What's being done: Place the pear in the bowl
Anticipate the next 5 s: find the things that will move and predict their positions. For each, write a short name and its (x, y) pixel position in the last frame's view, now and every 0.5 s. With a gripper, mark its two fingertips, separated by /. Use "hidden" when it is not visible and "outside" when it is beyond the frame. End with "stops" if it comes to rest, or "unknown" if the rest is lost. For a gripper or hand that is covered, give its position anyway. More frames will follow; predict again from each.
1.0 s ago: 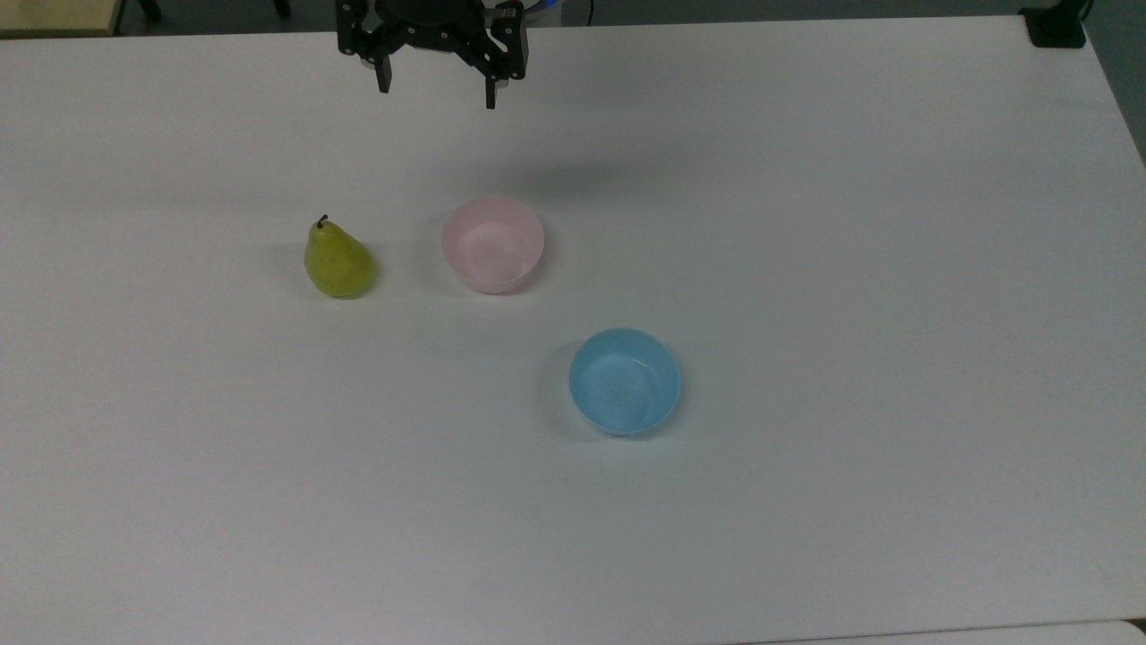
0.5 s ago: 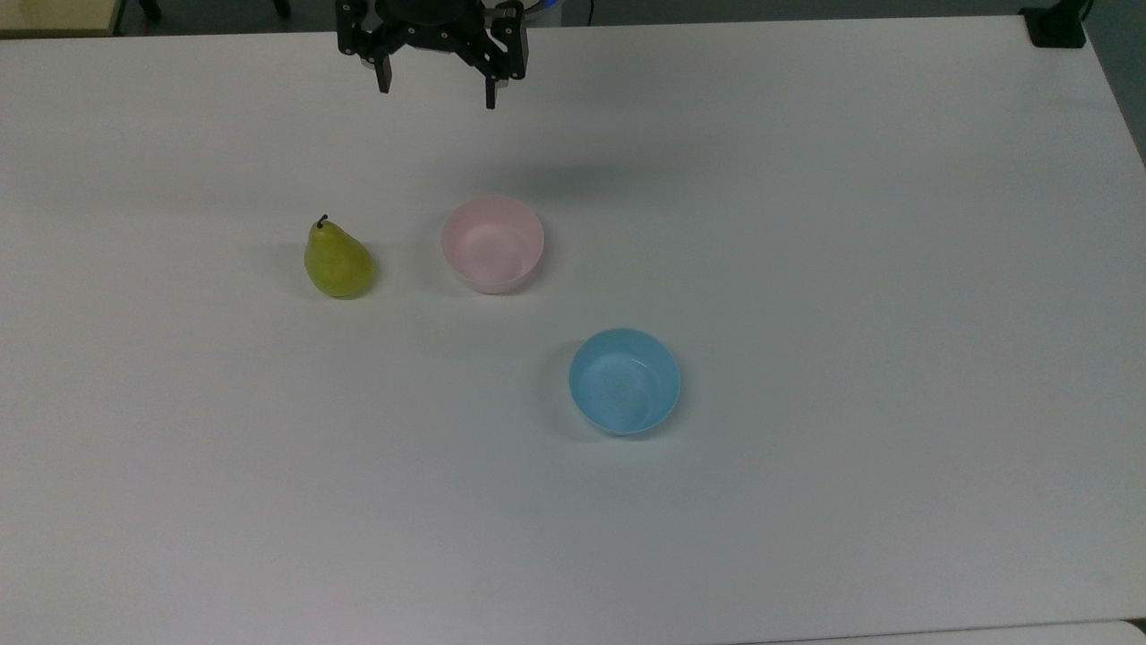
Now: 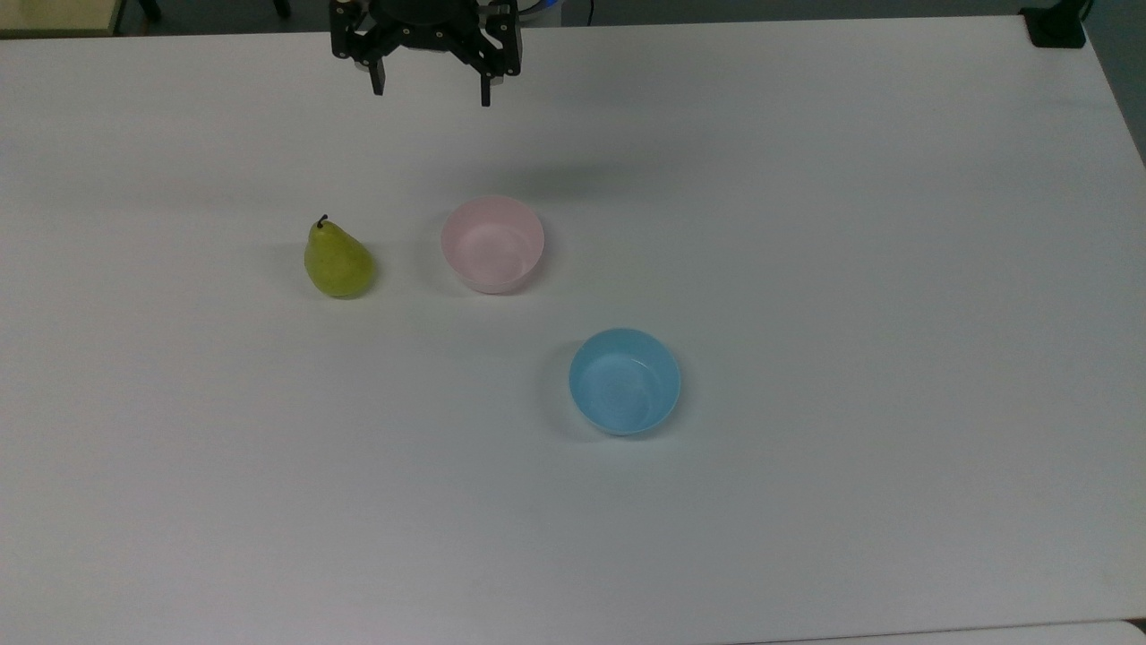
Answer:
green pear: (338, 262) (338, 262) (338, 262) (338, 262) (338, 262) (338, 262) (322, 237) (304, 144) (405, 155) (467, 165) (481, 204)
gripper: (384, 89)/(480, 98) (284, 106)/(380, 114) (259, 162)/(350, 166) (285, 245)/(367, 245) (296, 267)/(375, 266) (307, 272)/(370, 270) (288, 244)/(356, 243) (258, 146)/(336, 147) (364, 158)/(441, 158) (430, 172)/(501, 167) (447, 213)/(512, 207)

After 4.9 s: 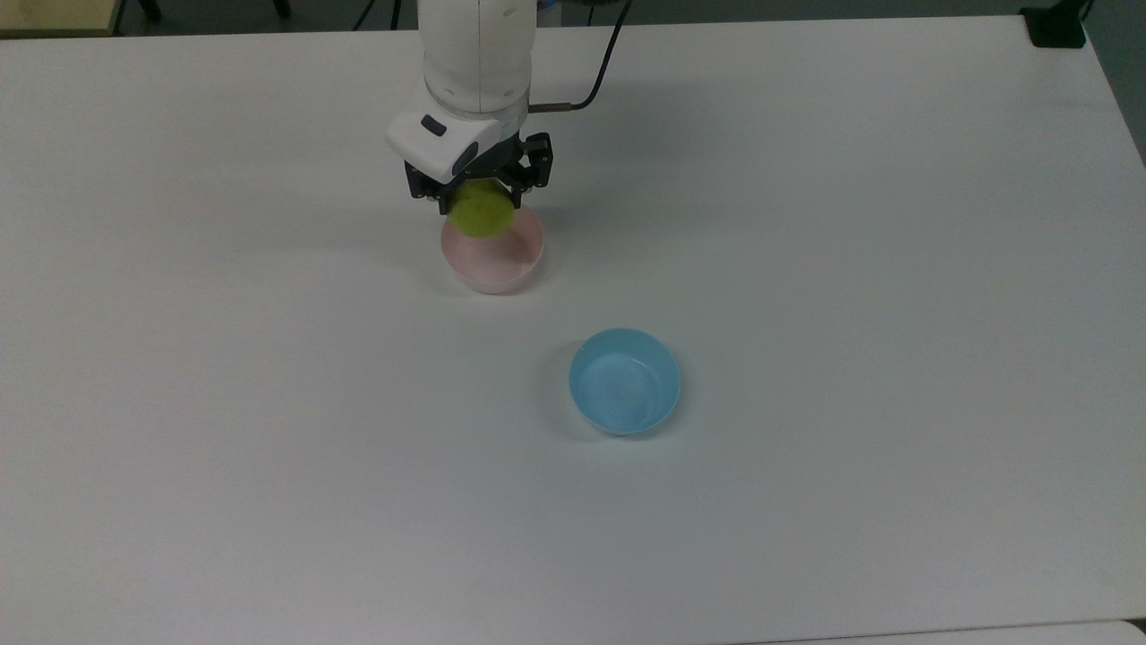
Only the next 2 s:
green pear: (480, 201) (490, 228) (488, 238) stops
gripper: (446, 209)/(511, 204) (459, 238)/(521, 231) (459, 246)/(523, 239) (452, 246)/(528, 238) (425, 179)/(513, 176)

